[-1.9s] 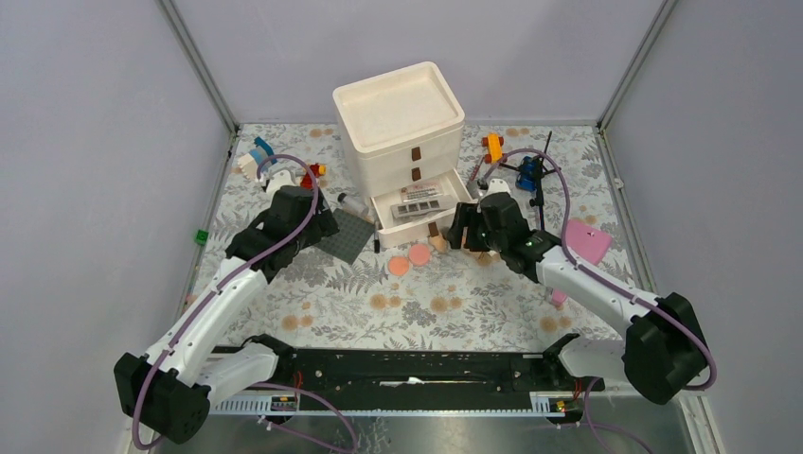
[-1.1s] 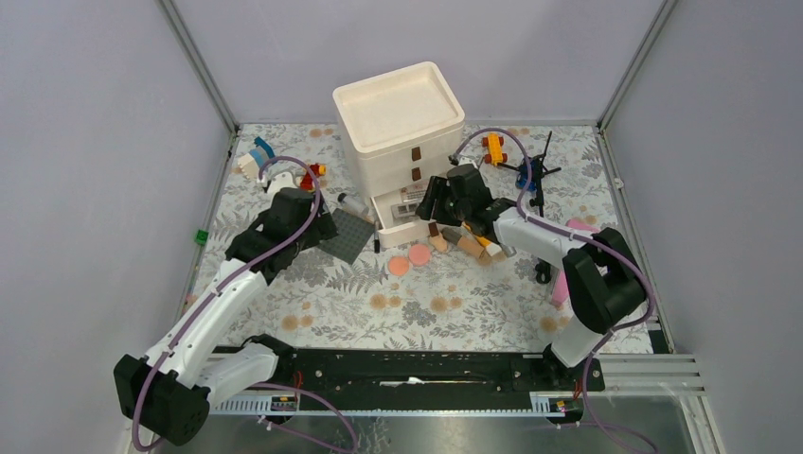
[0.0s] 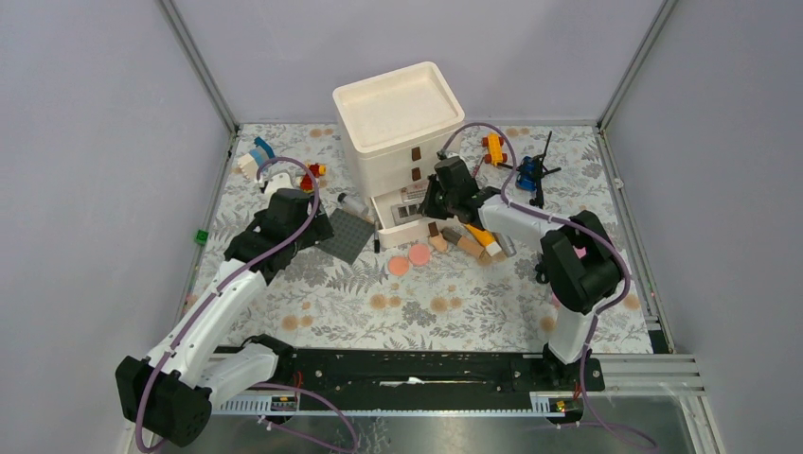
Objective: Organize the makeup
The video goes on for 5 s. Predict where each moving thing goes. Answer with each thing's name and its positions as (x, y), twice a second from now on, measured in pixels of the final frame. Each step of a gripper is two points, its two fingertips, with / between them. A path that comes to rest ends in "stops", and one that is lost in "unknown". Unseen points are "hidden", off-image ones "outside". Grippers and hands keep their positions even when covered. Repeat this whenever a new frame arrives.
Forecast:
robot's left gripper: (292, 237)/(325, 224) (291, 238)/(324, 226) (291, 238)/(324, 226) (291, 238)/(324, 226) (291, 237)/(324, 224) (291, 237)/(324, 224) (290, 212)/(326, 198) (299, 151)/(337, 137) (333, 72)/(372, 69) (334, 62)/(371, 70) (345, 79)/(374, 91)
robot's right gripper: (420, 210)/(420, 210) (423, 211)/(423, 211) (429, 210)/(429, 210) (415, 206)/(417, 205) (408, 220)/(410, 219) (421, 212)/(427, 210) (440, 216)/(453, 212) (453, 233)/(470, 228) (455, 238)/(473, 233) stops

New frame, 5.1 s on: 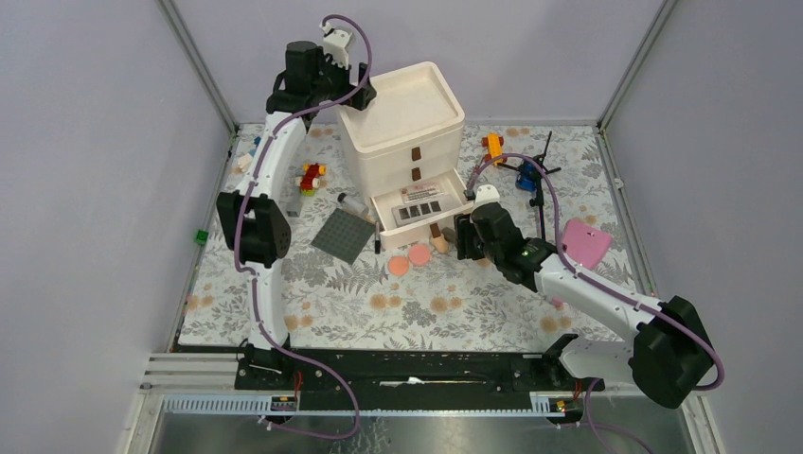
cream drawer with brown tab: (423, 208) (423, 208) (423, 208) (421, 205) (417, 195) (413, 187) stops
eyeshadow palette: (418, 212) (418, 212) (418, 212) (416, 208) (411, 195) hidden hidden hidden hidden hidden hidden
dark grey square plate: (344, 236) (344, 236) (344, 236) (344, 236) (341, 237) (338, 240) (336, 243) (336, 244) (337, 248) (338, 255) (338, 258)
slim tube with black cap: (376, 240) (376, 240) (376, 240) (375, 240) (369, 237) (374, 236) (382, 236) (396, 235) (406, 235) stops
robot's left gripper: (346, 80)/(374, 91) (348, 86)/(372, 96) (351, 87)/(374, 97) (353, 85)/(376, 96) (354, 86)/(377, 97) (354, 86)/(378, 97) (354, 86)/(378, 98) (352, 86)/(377, 98) (352, 87)/(380, 102) (346, 89)/(379, 101) (286, 125)/(322, 114)
robot's right gripper: (456, 242)/(475, 237) (454, 245)/(472, 240) (442, 234)/(460, 229) (434, 223)/(452, 218) (427, 210)/(445, 205) (422, 197)/(440, 193) (419, 190)/(437, 186) (419, 188)/(435, 184) (421, 187)/(440, 181) (421, 184)/(441, 177) (430, 189)/(451, 183)

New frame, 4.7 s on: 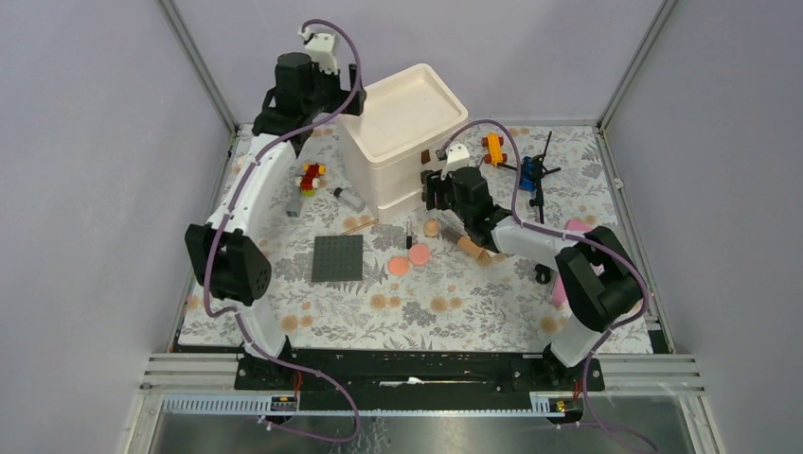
dark grey square plate: (338, 258) (338, 258) (338, 258) (338, 258) (338, 258) (338, 258) (338, 258) (336, 263) (334, 268) (331, 273) (330, 275)
thin wooden makeup brush: (355, 228) (355, 228) (355, 228) (355, 228) (355, 228) (365, 225) (375, 221) (372, 223) (367, 227) (362, 232) (360, 234)
robot's left gripper: (328, 87)/(364, 93) (281, 184)/(313, 166) (314, 234)/(348, 225) (341, 214)/(369, 222) (353, 215)/(374, 227) (355, 222)/(372, 233) (367, 225)/(369, 227) (363, 230)/(364, 231) (353, 241)/(354, 242) (340, 239)/(349, 247) (340, 175)/(360, 190)
robot's right gripper: (425, 187)/(445, 180) (437, 195)/(458, 189) (446, 204)/(468, 199) (448, 216)/(469, 210) (446, 220)/(467, 214) (446, 221)/(467, 214) (446, 221)/(467, 215) (445, 224)/(466, 218) (446, 226)/(467, 220) (446, 226)/(467, 220) (445, 215)/(467, 214)

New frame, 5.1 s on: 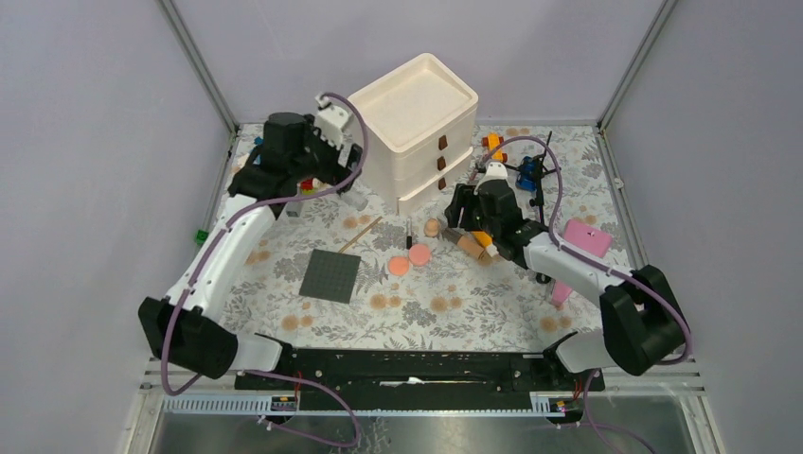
robot's left gripper: (332, 150)/(362, 170) (327, 68)/(362, 79) (348, 71)/(376, 82) (352, 80)/(378, 91) (352, 86)/(378, 99) (346, 81)/(374, 93) (338, 68)/(368, 77) (335, 65)/(366, 71) (347, 81)/(377, 89) (348, 81)/(379, 87) (333, 72)/(367, 79)
robot's right gripper: (446, 211)/(468, 211) (447, 197)/(458, 199) (438, 198)/(447, 199) (416, 192)/(423, 193) (422, 195)/(432, 195) (451, 183)/(465, 183) (459, 178)/(474, 178) (463, 177)/(479, 177) (460, 184)/(474, 186) (470, 100)/(496, 101) (450, 89)/(473, 83)

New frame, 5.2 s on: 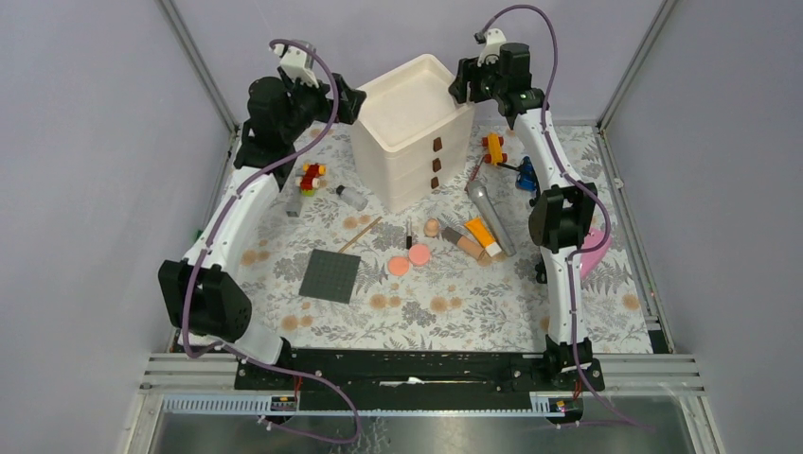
robot's left gripper: (329, 85)/(364, 92) (323, 121)/(358, 128) (323, 124)/(358, 131) (323, 126)/(358, 133) (308, 132)/(345, 134) (303, 132)/(341, 132) (304, 134)/(341, 134) stops
robot's right gripper: (449, 90)/(468, 84) (452, 90)/(458, 88) (464, 105)/(470, 103) (458, 108)/(477, 103) (473, 115)/(494, 117) (472, 175)/(491, 181) (445, 204)/(463, 207) (439, 210)/(457, 214) (434, 207)/(451, 211) (428, 193)/(444, 196) (432, 179)/(444, 181)

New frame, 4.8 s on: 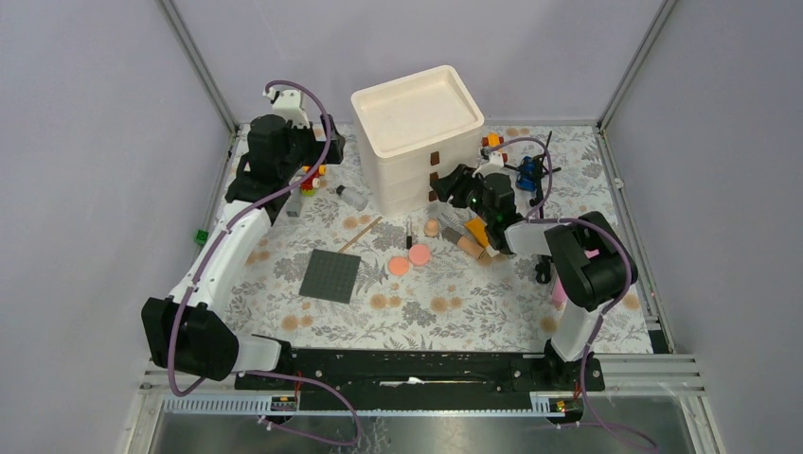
cream drawer with brown tab: (422, 164) (422, 164) (422, 164) (422, 164) (429, 173) (437, 186) (442, 195) (444, 199) stops
robot's left gripper: (306, 138)/(343, 139) (306, 139)/(343, 139) (306, 139)/(343, 139) (306, 139)/(343, 140) (306, 139)/(344, 140) (307, 139)/(344, 140) (307, 139)/(344, 140) (307, 139)/(344, 140) (307, 139)/(344, 140) (309, 137)/(345, 135) (328, 166)/(362, 164)
robot's right gripper: (432, 182)/(446, 184) (429, 179)/(439, 180) (434, 179)/(436, 180) (439, 182)/(439, 182) (448, 190)/(448, 190) (459, 206)/(459, 206) (468, 217)/(468, 217) (471, 225)/(471, 225) (468, 229)/(477, 229) (477, 230)/(494, 231) (478, 227)/(501, 228)

